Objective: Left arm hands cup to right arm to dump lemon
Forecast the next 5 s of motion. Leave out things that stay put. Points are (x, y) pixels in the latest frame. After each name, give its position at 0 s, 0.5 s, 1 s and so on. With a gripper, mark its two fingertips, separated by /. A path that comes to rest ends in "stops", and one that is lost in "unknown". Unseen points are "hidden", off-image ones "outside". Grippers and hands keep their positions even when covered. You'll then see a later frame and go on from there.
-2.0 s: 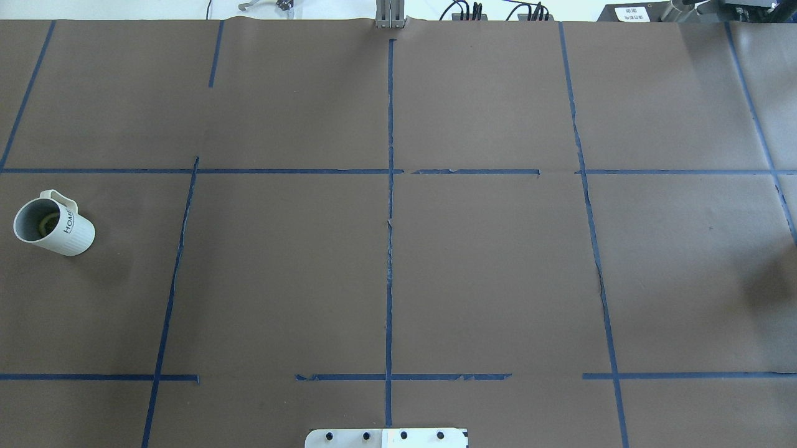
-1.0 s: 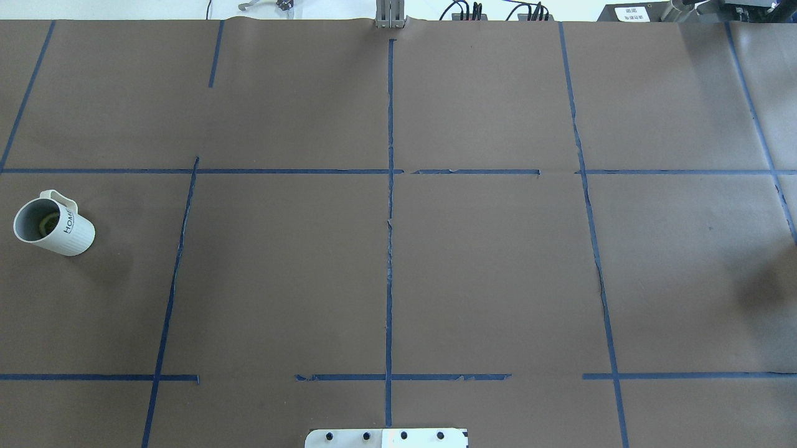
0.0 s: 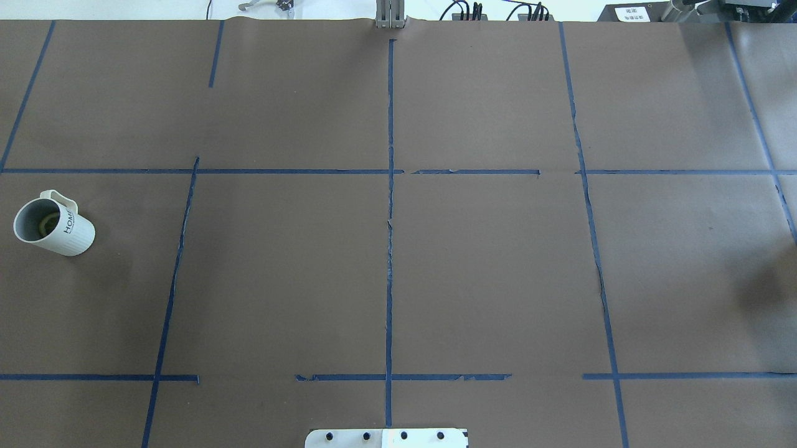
white mug: (55, 225) (55, 225) (55, 225) (59, 206) (64, 187) (77, 161) (134, 127) (210, 121) (274, 125) (313, 153) (337, 172)
lemon slice: (50, 224) (50, 224) (50, 224) hidden hidden hidden (133, 123) (206, 116) (271, 119) (309, 148) (334, 167)
robot's left gripper: outside outside/(29, 218) (3, 226)/(31, 225) (11, 227)/(29, 227) (23, 214)/(24, 214) (37, 161)/(40, 161) (95, 118)/(98, 117) (182, 121)/(184, 120) (240, 131)/(242, 130) (279, 160)/(281, 158) (305, 180)/(307, 178)
robot's right gripper: outside outside outside outside outside outside (640, 153)/(663, 116) (453, 178)/(484, 135) (354, 216)/(393, 173) (339, 227)/(379, 185) (340, 226)/(379, 183)

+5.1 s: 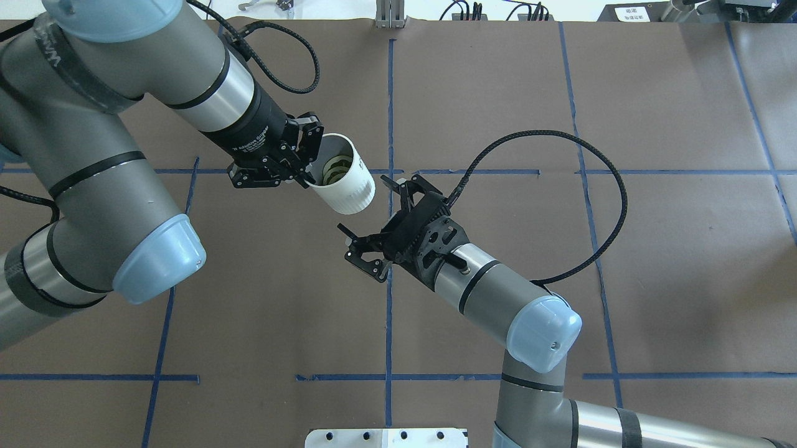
white mug: (340, 174) (351, 186) (359, 192) (359, 192) (360, 193) (362, 195) (405, 165) (469, 119) (533, 82) (612, 67) (704, 76)
lemon slice: (337, 169) (348, 181) (356, 187) (358, 190) (361, 192) (365, 195) (406, 167) (469, 120) (526, 86) hidden hidden
robot's left gripper: (307, 181)/(309, 180) (317, 194)/(319, 193) (324, 199)/(326, 198) (327, 202)/(329, 201) (317, 211)/(339, 199) (267, 202)/(325, 180) (168, 176)/(223, 171) (46, 154)/(100, 164) (31, 155)/(86, 166) (33, 156)/(87, 166) (38, 156)/(93, 164)
robot's right gripper: (340, 226)/(379, 182) (342, 223)/(381, 180) (342, 223)/(381, 180) (342, 223)/(381, 180) (342, 221)/(377, 182) (342, 228)/(376, 189) (363, 194)/(406, 170) (427, 143)/(470, 128) (497, 107)/(539, 94) (564, 91)/(604, 80) (668, 108)/(704, 106)

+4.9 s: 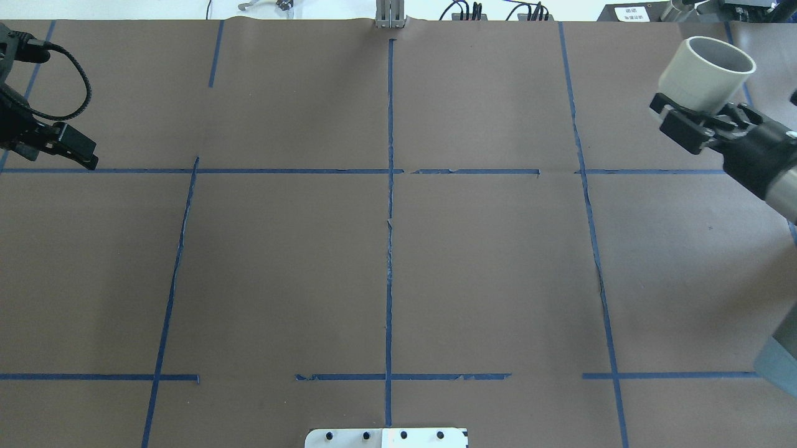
robot's left gripper: (38, 156)/(92, 165) (42, 157)/(97, 166) (49, 157)/(103, 165) (59, 150)/(113, 159) stops
robot's right gripper: (651, 103)/(689, 100) (756, 147)/(782, 145) outside outside outside outside outside outside outside outside outside

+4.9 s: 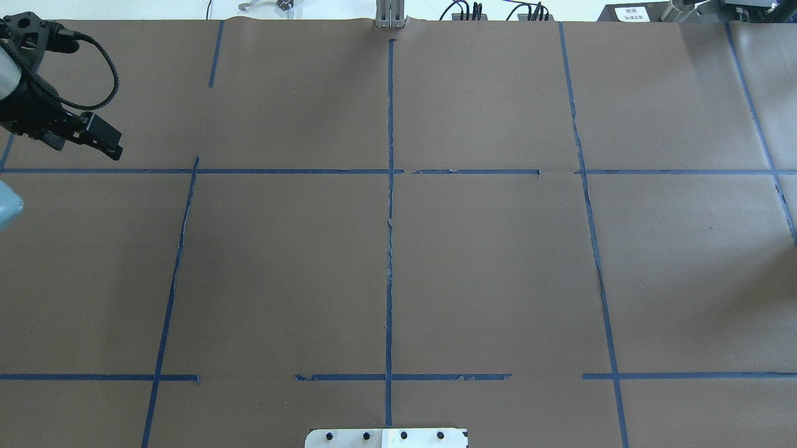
white mug: hidden hidden hidden hidden (785, 103) (639, 87) (472, 110) (396, 119) (376, 127) (350, 146) (341, 157)
robot's left gripper: (64, 146)/(117, 155) (64, 146)/(117, 156) (62, 149)/(115, 158) (62, 150)/(115, 159) (65, 150)/(118, 160) (81, 150)/(134, 158) (150, 142)/(202, 142) (205, 128)/(253, 121) (236, 128)/(284, 117) (272, 142)/(320, 128) (285, 156)/(330, 143)
robot's right gripper: outside outside outside outside (768, 116)/(790, 114) (585, 115)/(615, 103) (426, 139)/(465, 125) (375, 144)/(417, 130) (362, 150)/(401, 131) (338, 172)/(377, 150) (329, 180)/(369, 159)

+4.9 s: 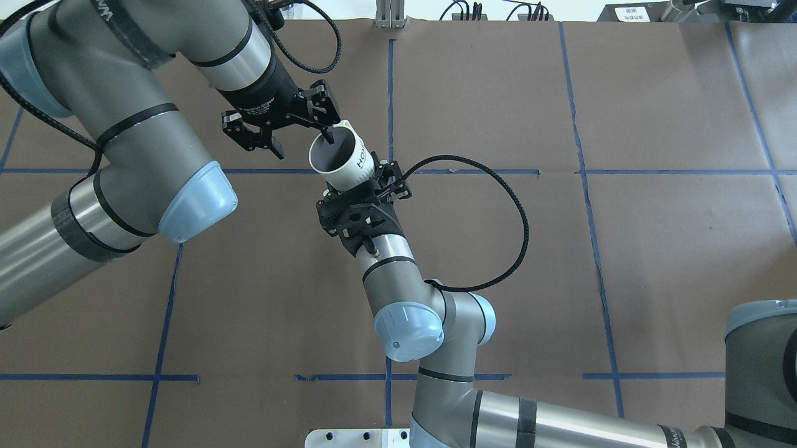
white mug: (341, 157) (339, 160) (338, 166) (338, 171) (340, 171) (339, 168) (326, 147) (279, 124) (191, 138) (103, 169) (71, 185)
robot's left gripper: (284, 154)/(329, 140) (299, 168)/(332, 158) (300, 170)/(328, 161) (301, 169)/(325, 162) (315, 166)/(317, 165) (307, 164)/(309, 163) (296, 138)/(298, 137) (250, 113)/(252, 113) (159, 123)/(162, 123) (59, 155)/(61, 155) (26, 178)/(28, 178)
robot's right gripper: (329, 180)/(370, 159) (327, 182)/(367, 161) (324, 190)/(366, 169) (324, 191)/(366, 170) (321, 194)/(368, 170) (322, 193)/(369, 169) (323, 195)/(370, 171) (306, 191)/(356, 166) (313, 161)/(362, 134) (380, 114)/(428, 94) (458, 94)/(507, 80)

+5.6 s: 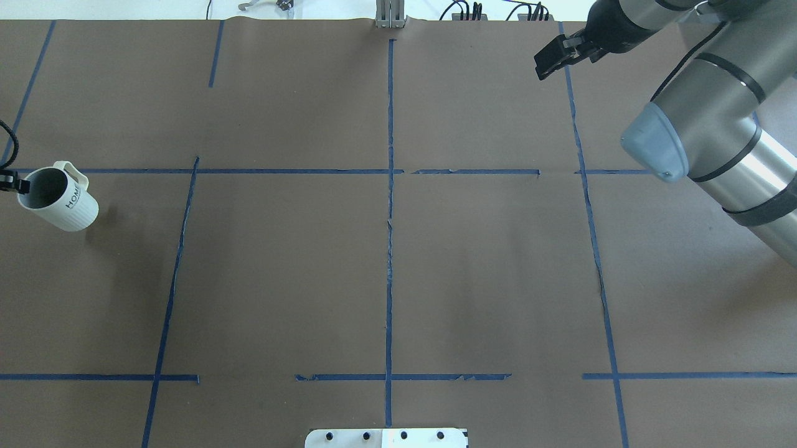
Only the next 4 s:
white mug: (58, 197) (69, 212) stops
robot's left gripper: (22, 186)/(24, 186) (36, 201)/(40, 201) outside/(17, 202) outside outside outside stops
robot's right gripper: (535, 80)/(581, 65) (544, 83)/(590, 67) (598, 85)/(641, 67) (705, 96)/(748, 78) (790, 171)/outside outside outside stops

